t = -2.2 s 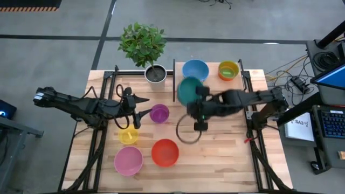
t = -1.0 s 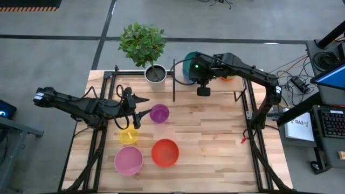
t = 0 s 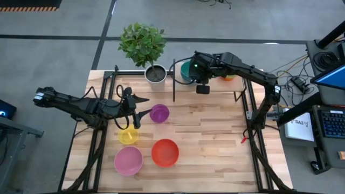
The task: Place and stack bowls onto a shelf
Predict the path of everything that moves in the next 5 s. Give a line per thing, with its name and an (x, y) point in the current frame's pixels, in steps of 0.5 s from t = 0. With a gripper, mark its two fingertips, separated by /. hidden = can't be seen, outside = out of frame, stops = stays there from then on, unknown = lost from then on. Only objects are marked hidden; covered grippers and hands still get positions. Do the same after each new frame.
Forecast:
robot's left gripper: (149, 100)/(152, 109) (149, 100)/(152, 109) (149, 100)/(152, 109) (149, 100)/(152, 109) (150, 100)/(152, 108) (150, 101)/(152, 110) (154, 108)/(157, 116) (160, 122)/(161, 129) (159, 124)/(160, 127) (168, 124)/(168, 124) (158, 122)/(158, 126)
robot's right gripper: (196, 78)/(197, 75) (184, 76)/(184, 76) (184, 77)/(184, 77) (191, 75)/(191, 75) (200, 77)/(200, 77) (202, 80)/(202, 80) (204, 112)/(204, 112) (205, 127)/(205, 127) (206, 129)/(206, 129) (203, 130)/(203, 130) (202, 131)/(202, 131)

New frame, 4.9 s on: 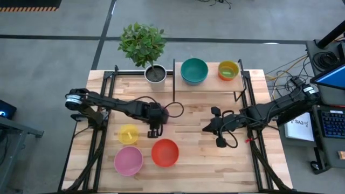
small purple bowl: (159, 115) (159, 115) (159, 118) (166, 123) (173, 130) (175, 131) (176, 129) (177, 126) (188, 113) (210, 83) (230, 64)
robot's left gripper: (160, 123)/(160, 125) (157, 122)/(157, 127) (158, 127)/(158, 127) (166, 133)/(166, 133) (171, 141)/(171, 141) (172, 142)/(172, 142) (171, 142)/(171, 142) (173, 135)/(171, 141) (171, 123)/(168, 131) (170, 114)/(170, 122) (171, 114)/(170, 122)
robot's right gripper: (202, 131)/(202, 131) (202, 131)/(202, 131) (202, 131)/(202, 131) (198, 133)/(198, 132) (189, 138)/(186, 130) (183, 139)/(178, 131) (179, 138)/(179, 138) (179, 137)/(179, 137) (187, 128)/(187, 128) (207, 89)/(207, 89) (222, 70)/(222, 70)

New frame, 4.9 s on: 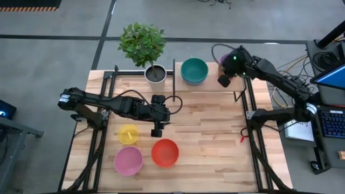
pink bowl: (128, 161) (128, 161) (128, 161) (128, 161) (128, 161) (128, 161) (128, 161) (130, 162) (138, 165) (152, 153) (177, 113)
robot's left gripper: (171, 114)/(170, 122) (171, 114)/(170, 122) (170, 114)/(170, 122) (154, 117)/(156, 124) (132, 133)/(136, 138) (129, 144)/(130, 151) (137, 146)/(137, 151) (139, 149)/(139, 153) (138, 153)/(138, 153) (154, 135)/(154, 135) (170, 99)/(170, 99)
robot's right gripper: (222, 70)/(222, 70) (221, 71)/(221, 70) (221, 69)/(222, 68) (219, 81)/(219, 81) (221, 86)/(221, 86) (221, 88)/(221, 87) (220, 90)/(220, 90) (220, 90)/(220, 90) (220, 90)/(220, 90) (219, 100)/(219, 100) (215, 112)/(215, 112)

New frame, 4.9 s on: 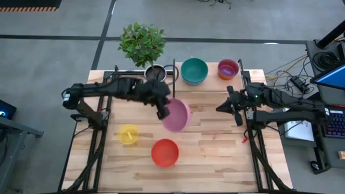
pink bowl: (176, 115) (183, 106) (194, 76) (195, 73) (196, 70) (197, 67) stops
robot's left gripper: (170, 102)/(170, 102) (176, 94)/(176, 94) (184, 65)/(184, 65) (183, 60)/(183, 60) (184, 56)/(185, 57) (186, 59)/(188, 62) (185, 81)/(187, 86) (172, 99)/(173, 104) (164, 105)/(165, 110) (159, 114)/(160, 118) (155, 116)/(156, 120)
robot's right gripper: (216, 110)/(216, 110) (209, 111)/(209, 111) (212, 112)/(212, 112) (212, 113)/(212, 113) (212, 113)/(212, 113) (212, 113)/(212, 113) (201, 99)/(201, 99) (189, 71)/(189, 71) (183, 69)/(183, 69) (181, 81)/(181, 81) (178, 123)/(178, 123)

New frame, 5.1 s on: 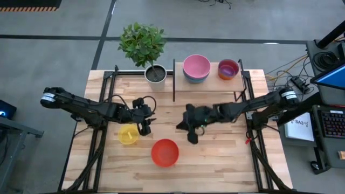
red bowl: (165, 153) (165, 153) (165, 153) (165, 153) (165, 153) (163, 153) (162, 153) (162, 154) (163, 154) (172, 115) (186, 85)
robot's left gripper: (155, 114)/(156, 118) (155, 115)/(156, 120) (150, 120)/(151, 125) (147, 118)/(147, 123) (145, 115)/(145, 120) stops
robot's right gripper: (176, 127)/(176, 126) (168, 137)/(168, 137) (169, 138)/(169, 137) (164, 142)/(165, 135) (164, 140)/(166, 134) (164, 139)/(164, 139) (163, 140)/(163, 138) (163, 143)/(164, 137) (162, 142)/(162, 141) (173, 108)/(173, 108) (202, 59)/(202, 59)

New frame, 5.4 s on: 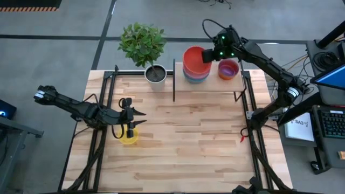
robot's left gripper: (146, 115)/(147, 120) (146, 115)/(147, 120) (146, 115)/(147, 120) (146, 115)/(147, 120) (146, 115)/(147, 120) (146, 115)/(147, 120) (146, 115)/(147, 120) (147, 115)/(147, 119) (145, 116)/(146, 120) (130, 128)/(133, 131) (135, 133)/(138, 136)
robot's right gripper: (204, 56)/(204, 56) (204, 55)/(207, 54) (205, 51)/(208, 50) (206, 52)/(206, 52) (207, 51)/(207, 50) (207, 51)/(210, 50) (208, 60)/(209, 60) (210, 63)/(210, 63) (200, 96)/(200, 96) (202, 122)/(202, 121) (202, 126)/(202, 126)

